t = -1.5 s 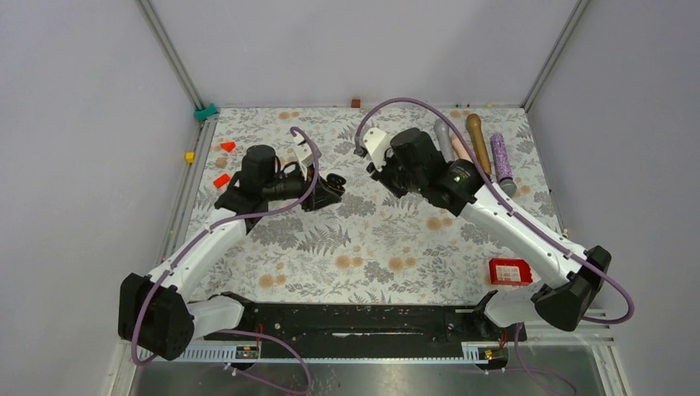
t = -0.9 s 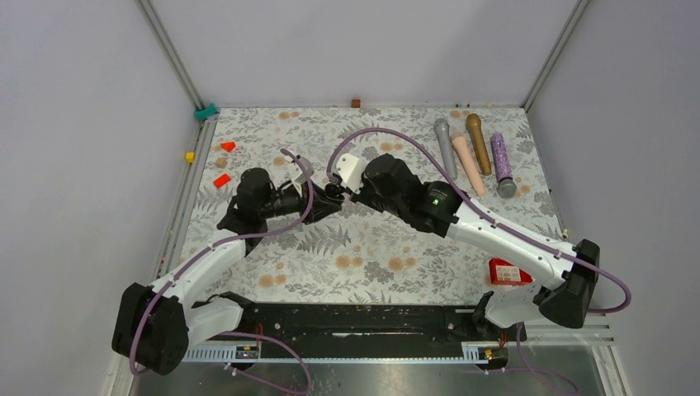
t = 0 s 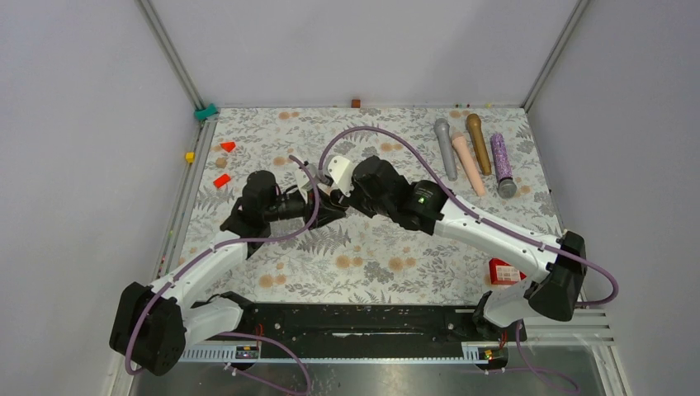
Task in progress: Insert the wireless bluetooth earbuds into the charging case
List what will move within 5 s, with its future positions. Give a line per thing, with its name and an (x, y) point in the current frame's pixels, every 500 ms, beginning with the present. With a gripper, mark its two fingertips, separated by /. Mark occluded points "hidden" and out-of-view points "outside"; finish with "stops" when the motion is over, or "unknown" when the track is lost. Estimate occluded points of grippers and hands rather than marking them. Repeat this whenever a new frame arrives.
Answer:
black charging case: (337, 199) (335, 202) (334, 205) (334, 205) (334, 206) (334, 206) (339, 216) (343, 227) stops
robot's left gripper: (343, 207)/(346, 213) (345, 209)/(346, 215) (339, 210)/(341, 215) (338, 209)/(340, 215) (338, 209)/(340, 214) (338, 209)/(340, 214) (347, 225)/(347, 230) (349, 233)/(349, 239) stops
robot's right gripper: (354, 198)/(357, 192) (362, 193)/(365, 187) (374, 191)/(377, 186) (390, 219)/(393, 215) (391, 223)/(397, 219) (386, 214)/(399, 205) (368, 211)/(377, 182) (348, 233)/(353, 205) (352, 219)/(363, 189) (369, 198)/(387, 168) (383, 208)/(401, 197)

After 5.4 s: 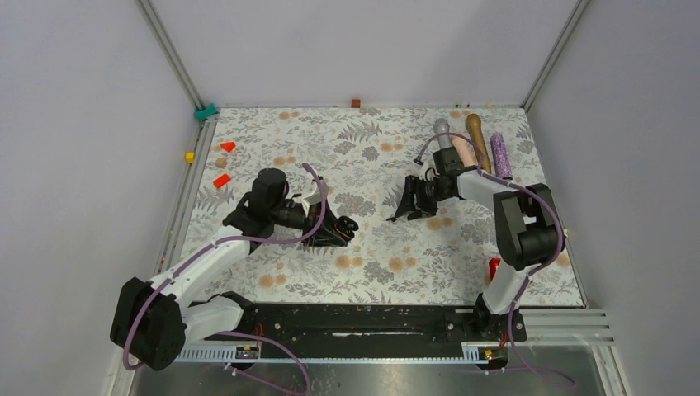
black earbud: (390, 219) (390, 219) (390, 219) (390, 219) (390, 213) (389, 207) (390, 195) (383, 201) (375, 208) (364, 214) (358, 218)
robot's right gripper: (395, 215)/(407, 217) (394, 217)/(404, 221) (391, 213)/(401, 218) (388, 215)/(397, 218) (389, 216)/(394, 219) (389, 218)/(392, 219) (394, 193)/(398, 192) (396, 192)/(399, 188) (379, 208)/(382, 202) (368, 211)/(371, 207) (361, 220)/(364, 216)

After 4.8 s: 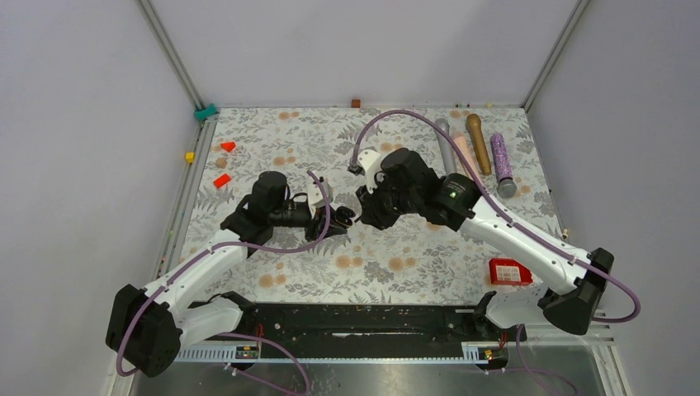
robot's left gripper: (346, 223)/(347, 230) (346, 223)/(347, 230) (346, 224)/(347, 231) (346, 224)/(347, 231) (346, 225)/(347, 232) (344, 221)/(346, 227) (346, 219)/(347, 225) (347, 220)/(348, 227) (347, 236)/(346, 243) stops
robot's right gripper: (362, 219)/(366, 215) (360, 218)/(363, 214) (357, 220)/(360, 216) (355, 218)/(358, 214) (353, 219)/(357, 215) (353, 220)/(356, 215) (349, 223)/(357, 212) (346, 225)/(358, 206) (376, 226)/(382, 200) (357, 239)/(362, 202) (351, 242)/(358, 205)

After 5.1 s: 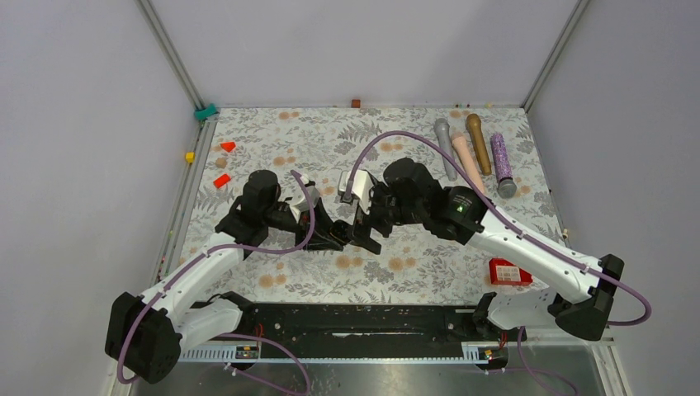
robot's right gripper: (349, 240)/(357, 205) (342, 233)/(354, 198) (347, 221)/(361, 186) (388, 170)/(413, 148) (388, 163)/(411, 155) (386, 182)/(409, 180) (389, 186)/(412, 188) (387, 195)/(408, 198) (390, 190)/(412, 192) (388, 184)/(409, 185) (382, 198)/(402, 199)

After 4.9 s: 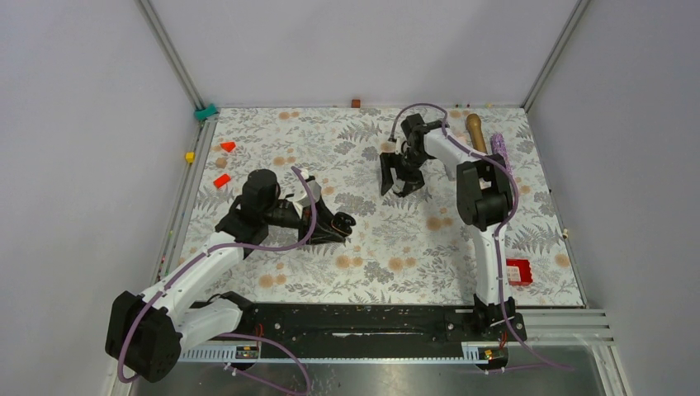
black earbud: (400, 194) hidden hidden hidden hidden hidden hidden (390, 191) (368, 225) (353, 231) hidden
robot's right gripper: (382, 195)/(403, 196) (386, 209)/(404, 205) (403, 202)/(412, 182) (402, 202)/(402, 183) (401, 203)/(400, 188) (397, 197)/(396, 191) (398, 195)/(398, 190) (393, 195)/(393, 190) (372, 229)/(371, 226) (355, 227)/(356, 225) (348, 232)/(349, 230)

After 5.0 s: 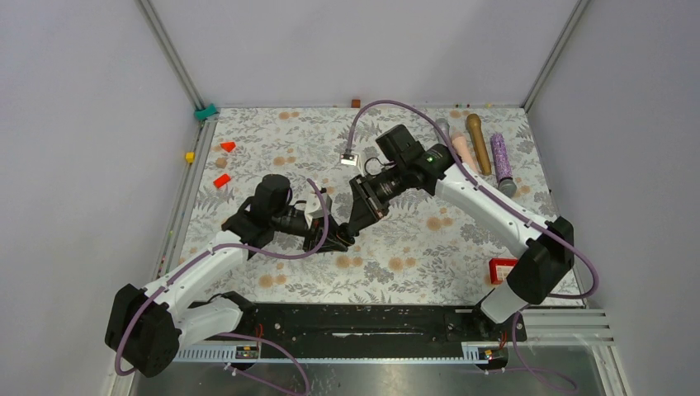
robot's right gripper: (348, 232)/(349, 230) (345, 235)/(347, 233) (344, 232)/(346, 231) (340, 235)/(342, 234) (340, 235)/(343, 231) (342, 236)/(345, 230) (370, 250)/(367, 230) (363, 244)/(359, 222) (359, 256)/(353, 238) (354, 252)/(350, 234) (348, 251)/(344, 235)

